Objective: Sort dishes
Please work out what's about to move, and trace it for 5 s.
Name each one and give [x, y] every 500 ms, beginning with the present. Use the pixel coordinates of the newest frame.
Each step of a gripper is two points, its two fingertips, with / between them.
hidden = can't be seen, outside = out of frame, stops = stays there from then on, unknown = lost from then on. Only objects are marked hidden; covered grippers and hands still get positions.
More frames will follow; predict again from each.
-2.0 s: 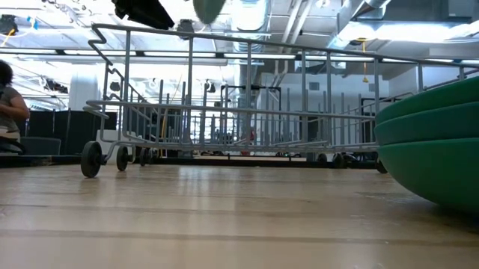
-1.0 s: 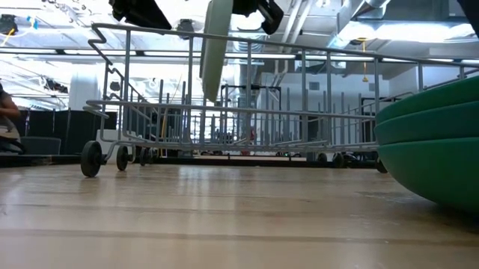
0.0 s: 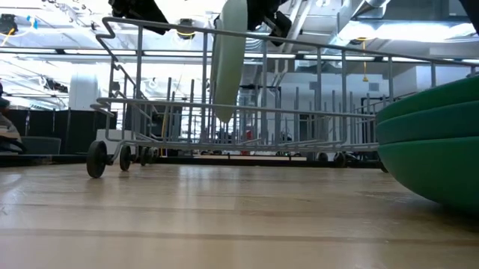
pale green plate: [228, 59] [225, 59] [225, 59] [227, 56] [234, 55] [246, 55] [246, 55] [246, 55] [249, 55] [257, 55] [263, 59]
grey wire dish rack: [275, 104] [273, 105] [274, 105] [281, 103] [288, 101] [295, 97] stops
robot's left gripper: [163, 31]/[168, 29] [162, 32]/[167, 30] [162, 33]/[167, 30] [162, 33]/[167, 30] [161, 35]/[165, 32] [183, 36]/[184, 35] [204, 14]/[203, 9] [206, 32]/[205, 27] stops
robot's right gripper: [211, 38]/[211, 38] [211, 36]/[211, 36] [212, 35]/[212, 35] [218, 38]/[218, 38] [221, 29]/[221, 29] [225, 26]/[225, 26] [228, 29]/[226, 28] [229, 30]/[225, 28] [232, 36]/[226, 34] [242, 43]/[229, 41] [249, 25]/[234, 24]

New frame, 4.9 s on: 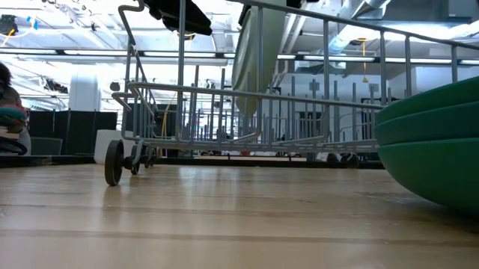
pale green plate: [259, 55] [280, 78] [279, 85] [279, 85] [279, 85] [279, 85] [271, 86] [254, 85] [234, 87] [231, 88] [231, 88]
grey wire dish rack: [297, 96] [297, 96] [297, 96] [297, 96] [297, 96] [297, 96] [289, 96] [278, 98] [267, 102] stops
robot's left gripper: [206, 32]/[204, 26] [206, 30]/[204, 24] [204, 32]/[201, 25] [203, 17]/[196, 4] outside outside [149, 11]/outside [123, 47]/[96, 21] [102, 40]/[76, 18] [87, 29]/[58, 4] [89, 12]/outside
robot's right gripper: [247, 32]/[232, 30] [255, 6]/[250, 13] outside/[273, 8] outside outside outside outside outside outside outside outside

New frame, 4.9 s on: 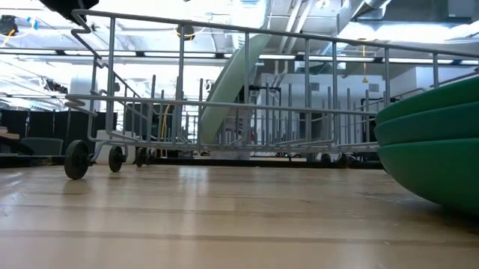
stack of dark green plates: [453, 143] [453, 143] [453, 143] [453, 143] [452, 140] [455, 138] [467, 139] stops
teal plate: hidden hidden hidden hidden hidden hidden [475, 33] [464, 0] hidden hidden hidden
robot's left gripper: [85, 17]/outside [106, 4]/outside [106, 5]/outside outside outside outside outside outside outside outside outside

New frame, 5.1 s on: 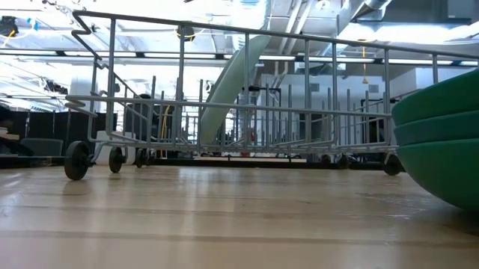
stack of dark green plates: [467, 139] [467, 139] [467, 139] [469, 141] [473, 145] [477, 150] [452, 152] stops
robot's left gripper: outside outside outside outside outside [424, 104]/[429, 116] [341, 87]/[335, 94] [275, 20]/[252, 7] outside outside outside

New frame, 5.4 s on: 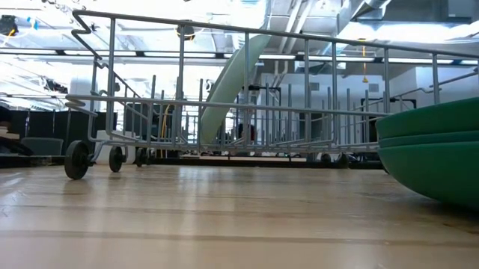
robot's right gripper: outside outside outside outside outside outside outside [318, 20]/[318, 20] [301, 9]/[302, 9] outside outside

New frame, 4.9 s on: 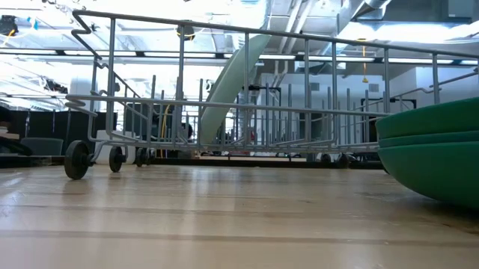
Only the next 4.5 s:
robot's left gripper: outside outside outside outside [156, 3]/outside [163, 12]/[163, 9] outside [161, 4]/outside [161, 7]/[159, 1] [163, 3]/outside

